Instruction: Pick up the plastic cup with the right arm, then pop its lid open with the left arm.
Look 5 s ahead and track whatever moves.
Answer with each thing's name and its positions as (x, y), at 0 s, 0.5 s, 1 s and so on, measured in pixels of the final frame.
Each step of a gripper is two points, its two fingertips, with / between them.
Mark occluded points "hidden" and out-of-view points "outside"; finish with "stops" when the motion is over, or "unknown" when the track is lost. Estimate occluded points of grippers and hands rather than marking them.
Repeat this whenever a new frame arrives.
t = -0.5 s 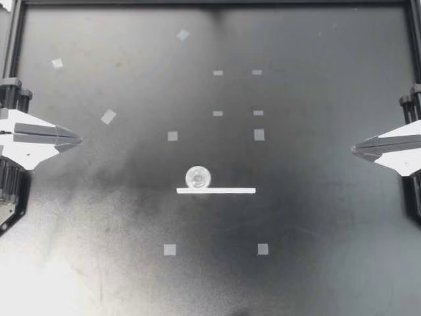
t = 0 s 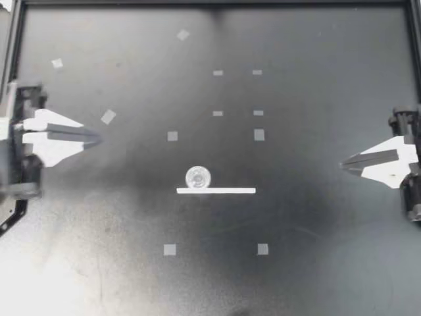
clear plastic cup: (198, 178) (198, 178) (198, 178) (198, 178) (198, 178) (199, 178) (200, 180) (200, 182) (200, 183) (201, 182) (210, 181)
robot's left gripper: (83, 143)/(83, 143) (162, 154)/(162, 154) (174, 166)/(174, 166) (171, 177)/(171, 177) (173, 182)/(173, 182) (178, 183)/(178, 183) (180, 184)/(180, 184) (179, 185)/(179, 185) (179, 185)/(179, 185) (179, 184)/(179, 184) (163, 160)/(163, 160)
robot's right gripper: (345, 158)/(345, 158) (306, 165)/(306, 165) (250, 186)/(250, 166) (223, 192)/(226, 160) (210, 196)/(215, 160) (204, 195)/(210, 160) (201, 195)/(207, 160) (198, 196)/(203, 161) (199, 193)/(201, 169) (199, 189)/(201, 170) (210, 188)/(211, 171)

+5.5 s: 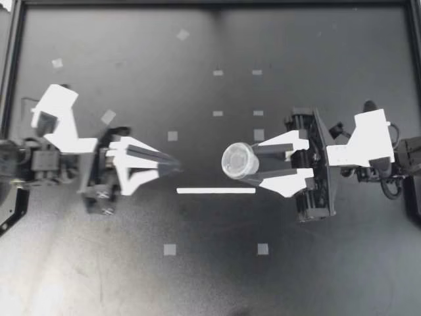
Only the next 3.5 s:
clear plastic cup: (241, 161) (236, 165) (232, 169) (223, 174) (236, 171) (245, 172) (240, 178) (239, 179)
clear plastic lid: (236, 161) (231, 165) (227, 169) (221, 174) hidden hidden hidden hidden
robot's left gripper: (159, 168)/(159, 168) (192, 181)/(191, 184) (195, 170)/(187, 196) (200, 172)/(188, 198) (175, 170)/(158, 207) (176, 169)/(170, 216) stops
robot's right gripper: (242, 170)/(240, 151) (237, 173)/(235, 154) (234, 176)/(232, 157) (222, 181)/(221, 164) (247, 185)/(246, 170) (243, 182)/(241, 166) (238, 188)/(236, 172) (238, 189)/(236, 174)

